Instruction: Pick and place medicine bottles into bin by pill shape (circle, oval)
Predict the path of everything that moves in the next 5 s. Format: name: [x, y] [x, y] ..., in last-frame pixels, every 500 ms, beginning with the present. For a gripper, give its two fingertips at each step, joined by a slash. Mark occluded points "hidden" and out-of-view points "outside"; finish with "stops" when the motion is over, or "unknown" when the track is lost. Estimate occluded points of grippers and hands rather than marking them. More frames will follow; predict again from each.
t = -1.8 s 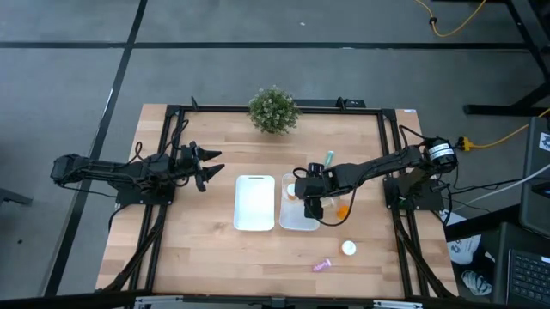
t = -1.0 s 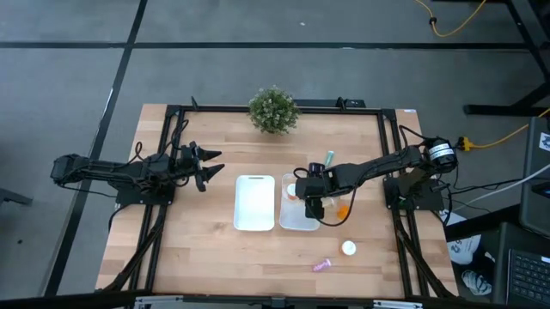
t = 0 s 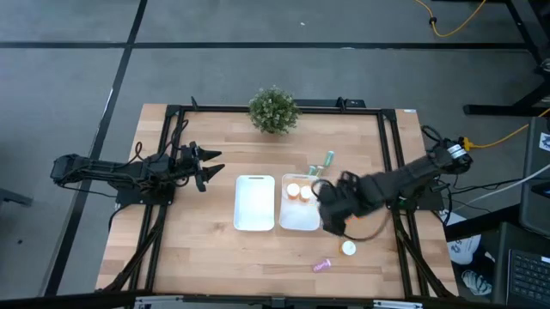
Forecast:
robot's right gripper: [328, 215]/[335, 196] [345, 247]/[355, 230] [350, 257]/[364, 244] [347, 260]/[362, 249] [344, 255]/[359, 244] [343, 252]/[357, 241] [345, 248]/[357, 239] [344, 243]/[354, 234] [315, 213]/[322, 202] [298, 212]/[303, 200] [301, 213]/[305, 202]

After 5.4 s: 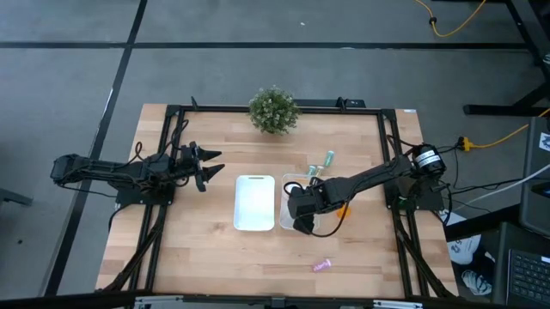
robot's right gripper: [299, 213]/[304, 201] [298, 209]/[304, 196] [325, 220]/[332, 206] [345, 225]/[355, 215] [344, 228]/[352, 219] [343, 226]/[350, 215] [342, 225]/[350, 214] [341, 219]/[349, 210] [340, 221]/[350, 209] [337, 219]/[348, 208] [335, 218]/[345, 206]

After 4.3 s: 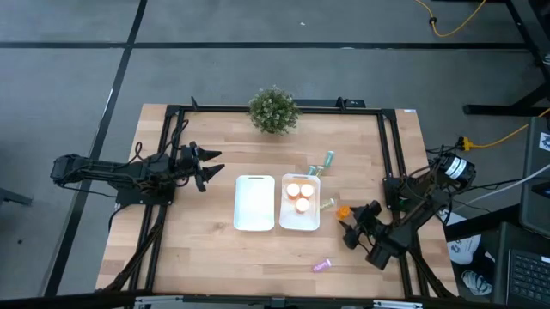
amber pill bottle with white cap: [343, 212] [343, 212] [343, 212] [343, 212] [343, 213] [340, 213] [336, 208] [337, 210] [342, 217] [342, 222] [323, 222]
robot's right gripper: [339, 220]/[349, 208] [335, 218]/[345, 206] [335, 217]/[344, 207] [336, 215]/[342, 208] [338, 215]/[342, 206] [340, 215]/[339, 207] [333, 204]/[332, 201] [335, 205]/[331, 203] [347, 218]/[340, 214] stops

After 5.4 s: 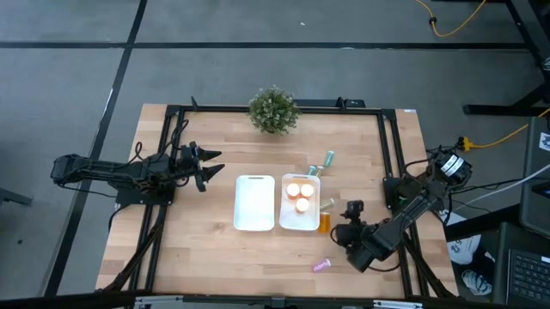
amber pill bottle with white cap: [324, 222] [324, 222] [324, 222] [324, 222] [324, 222] hidden hidden hidden hidden hidden [335, 209]
robot's right gripper: [341, 228]/[341, 215] [334, 230]/[342, 218] [325, 222]/[335, 213] [322, 223]/[331, 214] [329, 225]/[339, 216] [333, 226]/[341, 216] [335, 226]/[342, 215] [331, 220]/[338, 209] [329, 217]/[336, 206] [330, 216]/[336, 205] [332, 213]/[339, 202]

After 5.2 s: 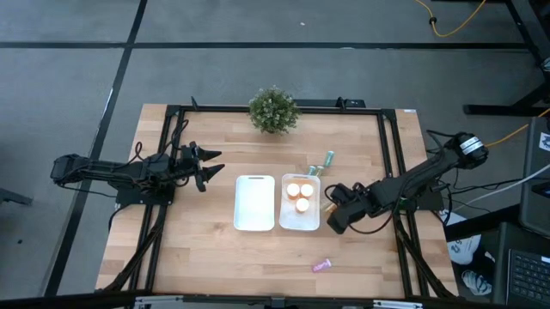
robot's right gripper: [331, 215]/[339, 204] [329, 218]/[337, 206] [327, 217]/[335, 205] [326, 215]/[334, 203] [327, 212]/[334, 204] [326, 204]/[333, 197] [324, 218]/[331, 209] stops

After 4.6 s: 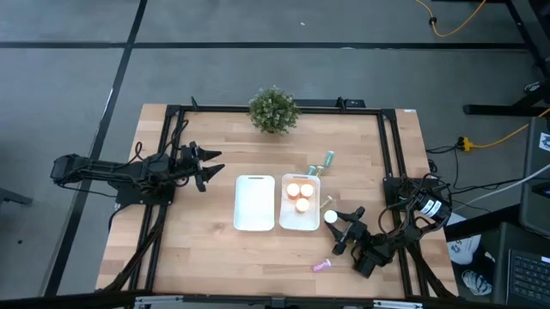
robot's right gripper: [325, 221]/[331, 211] [325, 221]/[331, 211] [325, 221]/[331, 211] [324, 222]/[332, 210] [324, 224]/[333, 208] [323, 225]/[334, 207] [326, 226]/[337, 209] [329, 229]/[337, 211] [335, 231]/[343, 214] [335, 229]/[342, 211] [336, 225]/[343, 206]

